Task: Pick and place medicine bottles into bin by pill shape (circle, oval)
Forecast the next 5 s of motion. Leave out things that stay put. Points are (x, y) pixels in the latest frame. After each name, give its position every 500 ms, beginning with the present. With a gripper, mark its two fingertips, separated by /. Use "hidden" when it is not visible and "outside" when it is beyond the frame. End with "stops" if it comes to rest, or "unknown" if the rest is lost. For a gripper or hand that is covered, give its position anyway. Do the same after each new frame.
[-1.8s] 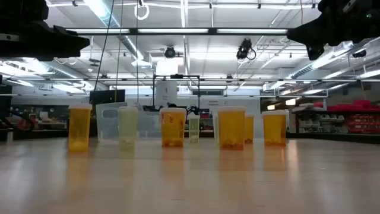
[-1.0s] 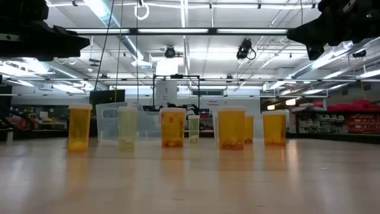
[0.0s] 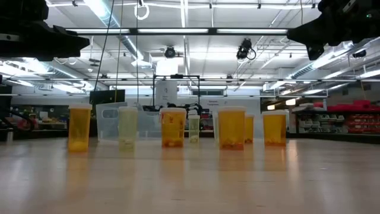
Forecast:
robot's left gripper: (88, 42)/(86, 42) (87, 43)/(85, 42) (93, 45)/(92, 44) (100, 24)/(100, 22) outside outside (102, 12)/(102, 11) (110, 47)/(110, 46) (105, 74)/(102, 68) (115, 74)/(111, 64) (121, 76)/(122, 66)

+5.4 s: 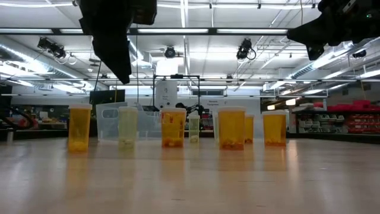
pale yellow pill bottle: (128, 125) (128, 125) (128, 125) (128, 125) (128, 125) (128, 125) (128, 125) (129, 124) (134, 109) (148, 95) (157, 89)
robot's left gripper: (127, 83)/(128, 74) (122, 104)/(121, 101) (124, 116)/(123, 116) (131, 115)/(132, 114) (123, 134)/(122, 135) (124, 134)/(124, 135) (125, 134)/(124, 135) (124, 135)/(123, 135) (130, 115)/(130, 114) (145, 97)/(145, 95) (155, 96)/(155, 95)

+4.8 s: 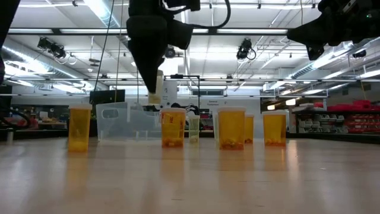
pale yellow pill bottle: (156, 87) (159, 93) (159, 97) (157, 99) (155, 108) (153, 120) (152, 126) stops
robot's left gripper: (153, 93)/(152, 92) (156, 98)/(156, 98) (156, 103)/(157, 103) (153, 105)/(154, 105) (153, 112)/(154, 112) (150, 128)/(151, 128) (149, 128)/(151, 129) (149, 128)/(151, 129) (146, 128)/(148, 129) (146, 126)/(147, 126) (156, 113)/(158, 113)

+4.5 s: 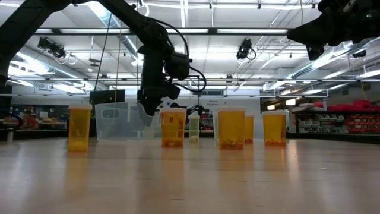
robot's left gripper: (146, 126)/(147, 126) (156, 113)/(158, 113) (160, 101)/(162, 101) (168, 94)/(170, 93) (179, 92)/(180, 91) (189, 104)/(190, 103) (191, 115)/(191, 116) (195, 124)/(195, 126) (195, 124)/(195, 126) (193, 125)/(192, 125) (191, 118)/(191, 119)

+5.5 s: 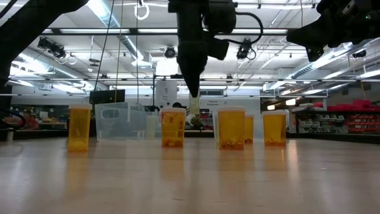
pale yellow pill bottle: (195, 100) (177, 86) (167, 96) (157, 116) (165, 119) hidden hidden hidden hidden hidden (161, 127)
robot's left gripper: (194, 97)/(194, 97) (177, 83)/(177, 83) (165, 92)/(165, 92) (156, 114)/(156, 116) (165, 116)/(165, 118) (169, 117)/(170, 118) (172, 119)/(174, 119) (171, 119)/(174, 119) (170, 119)/(172, 119) (171, 120)/(174, 120) (162, 129)/(163, 130)

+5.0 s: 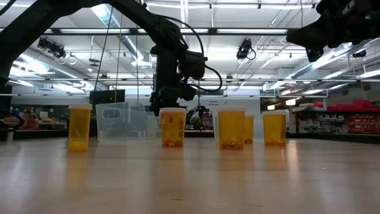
robot's left gripper: (162, 129)/(163, 130) (162, 129)/(164, 130) (161, 125)/(164, 126) (162, 112)/(164, 112) (173, 102)/(174, 101) (189, 102)/(190, 100) (200, 112)/(201, 110) (212, 121)/(212, 120) (220, 128)/(221, 128) (224, 127)/(225, 127) (223, 127)/(223, 127)

